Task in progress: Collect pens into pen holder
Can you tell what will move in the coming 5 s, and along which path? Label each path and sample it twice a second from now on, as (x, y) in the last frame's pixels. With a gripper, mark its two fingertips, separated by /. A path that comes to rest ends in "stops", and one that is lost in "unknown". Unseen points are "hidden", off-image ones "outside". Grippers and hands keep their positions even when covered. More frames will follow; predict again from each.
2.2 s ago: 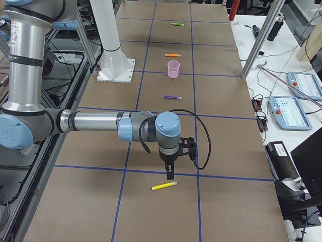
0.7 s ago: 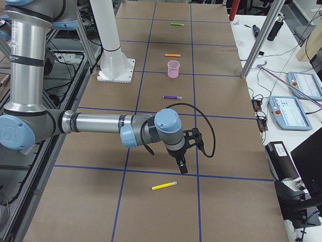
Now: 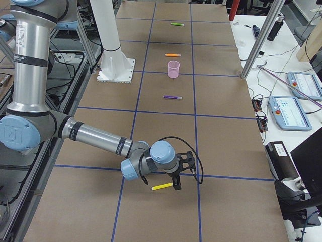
yellow pen: (165, 186) (165, 186) (165, 186) (165, 186) (165, 184) (170, 177) (174, 170) (181, 156) (194, 115) (187, 84) (181, 58)
robot's right gripper: (176, 167)/(180, 184) (173, 173)/(175, 188) (168, 177)/(170, 189) (168, 179)/(170, 189) (169, 182)/(170, 188) (170, 183)/(171, 188) (173, 179)/(174, 182) (189, 153)/(190, 155) (199, 106)/(201, 108) (193, 68)/(195, 70) (184, 53)/(185, 55)

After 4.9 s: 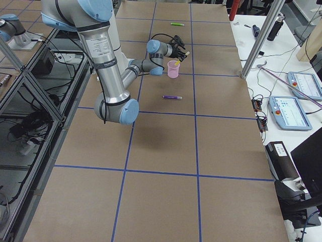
yellow pen: (182, 58) (179, 57) (176, 64) (174, 68) (174, 68) (174, 68) hidden hidden hidden hidden hidden
robot's left gripper: outside outside outside outside outside/(184, 0) (186, 7)/(183, 10) (183, 16)/(181, 19) (182, 19)/(180, 22) (181, 21)/(180, 23) (181, 23)/(180, 25) (181, 23)/(180, 25)
robot's right gripper: (185, 55)/(187, 57) (182, 54)/(183, 55) (181, 54)/(183, 57) (179, 49)/(184, 57) (187, 53)/(191, 62) (198, 63)/(201, 73) (204, 78)/(210, 89) (203, 85)/(210, 97) (202, 88)/(209, 100) stops

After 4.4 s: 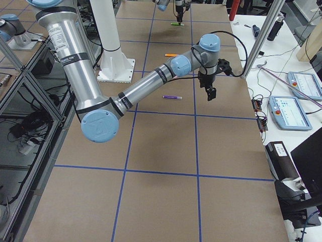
green pen: (177, 24) (177, 24) (177, 24) (177, 24) (177, 24) (178, 24) (180, 24) (187, 23) (188, 30) (181, 46) (174, 55)
robot's left gripper: (181, 22)/(180, 25) (181, 23)/(180, 25) (181, 24)/(180, 25) (181, 24)/(180, 25) (181, 24)/(180, 25) (180, 24)/(180, 25) (183, 24)/(182, 25) (192, 22)/(191, 23) (193, 29)/(191, 29) (180, 47)/(178, 48) (176, 56)/(174, 56)

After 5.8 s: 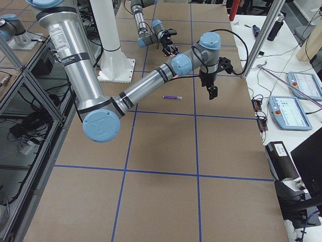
purple pen: (172, 97) (172, 97) (172, 97) (172, 97) (172, 97) (172, 97) (172, 97) (174, 92) (179, 82) (183, 72) (182, 62)
robot's left gripper: (179, 58)/(173, 59) (182, 54)/(173, 55) (188, 43)/(180, 47) (193, 21)/(187, 24) (196, 6)/(190, 10) stops
robot's right gripper: (204, 87)/(211, 99) (204, 87)/(211, 99) (203, 86)/(209, 98) (199, 82)/(202, 93) (189, 82)/(188, 92) (179, 90)/(178, 99) (176, 95)/(176, 102) (175, 98)/(175, 101) (178, 94)/(178, 96) (187, 74)/(187, 76) (185, 59)/(184, 61)

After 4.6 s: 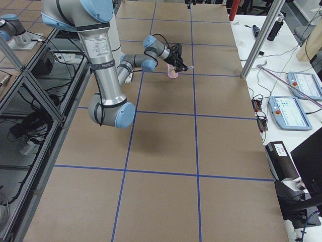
purple pen: (184, 69) (181, 59) (179, 62) (177, 65) (176, 68) stops
robot's left gripper: (195, 5)/(189, 8) (195, 5)/(190, 9) (195, 6)/(190, 9) (195, 6)/(190, 10) (195, 7)/(189, 10) (189, 17)/(185, 20) (183, 34)/(181, 39) (178, 46)/(177, 51) (177, 50)/(176, 55) (177, 53)/(176, 57) (177, 54)/(176, 57)
robot's right gripper: (187, 69)/(187, 71) (184, 57)/(184, 59) (183, 58)/(183, 60) (181, 59)/(181, 64) (180, 52)/(180, 61) (188, 56)/(188, 65) (199, 62)/(199, 72) (202, 68)/(204, 79) stops

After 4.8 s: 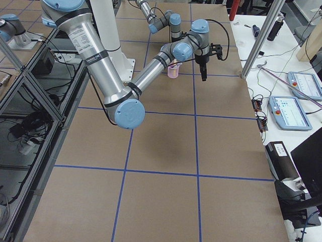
robot's left gripper: (177, 54)/(176, 57) (177, 54)/(176, 57) (177, 55)/(176, 56) (180, 50)/(180, 51) (185, 48)/(184, 48) (179, 53)/(177, 54) (177, 56)/(176, 56) (180, 57)/(178, 57) (181, 57)/(179, 58) (182, 56)/(177, 58) (185, 53)/(179, 56)

